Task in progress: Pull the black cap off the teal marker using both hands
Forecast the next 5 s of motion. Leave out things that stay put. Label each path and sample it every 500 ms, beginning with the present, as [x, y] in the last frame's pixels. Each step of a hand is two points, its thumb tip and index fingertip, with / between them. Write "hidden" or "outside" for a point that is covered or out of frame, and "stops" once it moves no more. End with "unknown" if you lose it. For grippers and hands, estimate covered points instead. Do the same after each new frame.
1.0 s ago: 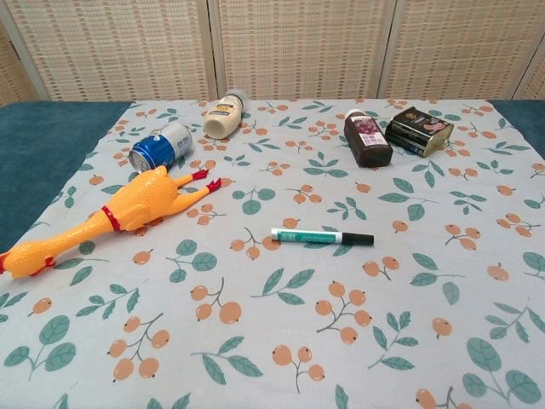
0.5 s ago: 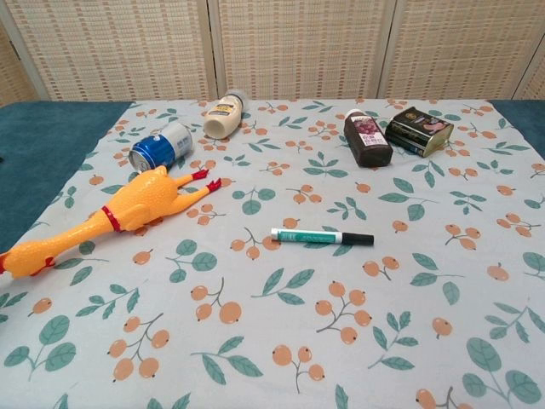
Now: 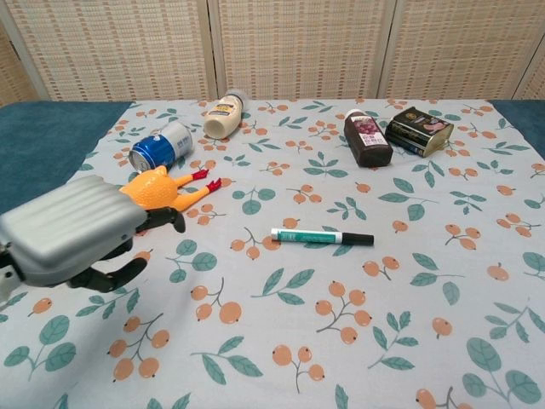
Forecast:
teal marker: [312, 237] [312, 237] [312, 237] [312, 236] [310, 240] [307, 242] [303, 229] [280, 208] [288, 209] [288, 207] [291, 205]
black marker cap: [358, 239] [358, 239] [358, 239] [358, 237] [357, 248] [354, 260] [353, 247] [332, 220] [341, 219] [342, 217] [345, 216]
left hand: [142, 262]/[181, 229] [221, 270]/[249, 241] [260, 257]/[281, 233] [272, 249]/[290, 229] [276, 245]/[289, 229] [275, 238]/[284, 226] [269, 225]/[279, 212] [245, 210]/[254, 196] [252, 211]/[260, 197] [253, 209]/[261, 195] [256, 209]/[263, 194]
right hand: outside outside outside outside outside outside outside [456, 242]/[445, 208] [407, 215]/[403, 185] [379, 221]/[378, 197] [361, 223]/[365, 207]

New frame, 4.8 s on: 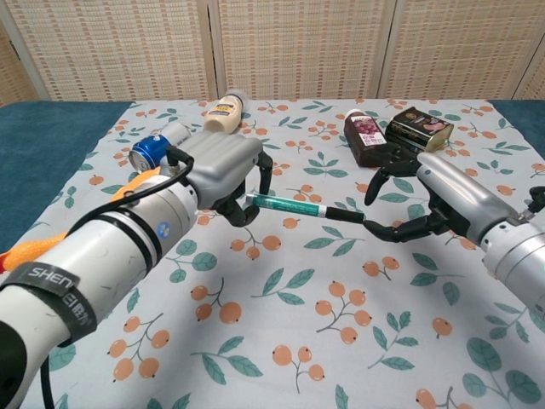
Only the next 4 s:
teal marker: [290, 205] [292, 205] [291, 204] [288, 200] [280, 188] [260, 189] [236, 228] [236, 237] [237, 238]
black marker cap: [345, 216] [346, 216] [345, 212] [347, 207] [362, 196] [403, 199] [407, 240] [405, 250] [404, 251]
left hand: [255, 209]/[263, 194] [256, 209]/[264, 194] [256, 208]/[263, 193] [254, 204]/[260, 190] [246, 193]/[253, 178] [225, 193]/[232, 179] [203, 232]/[211, 218] [207, 246]/[218, 229] [186, 215]/[163, 212]
right hand: [365, 222]/[368, 203] [354, 224]/[361, 213] [353, 221]/[359, 208] [355, 216]/[361, 201] [370, 206]/[377, 193] [411, 207]/[418, 193] [417, 249]/[421, 235] [434, 242]/[423, 193] outside

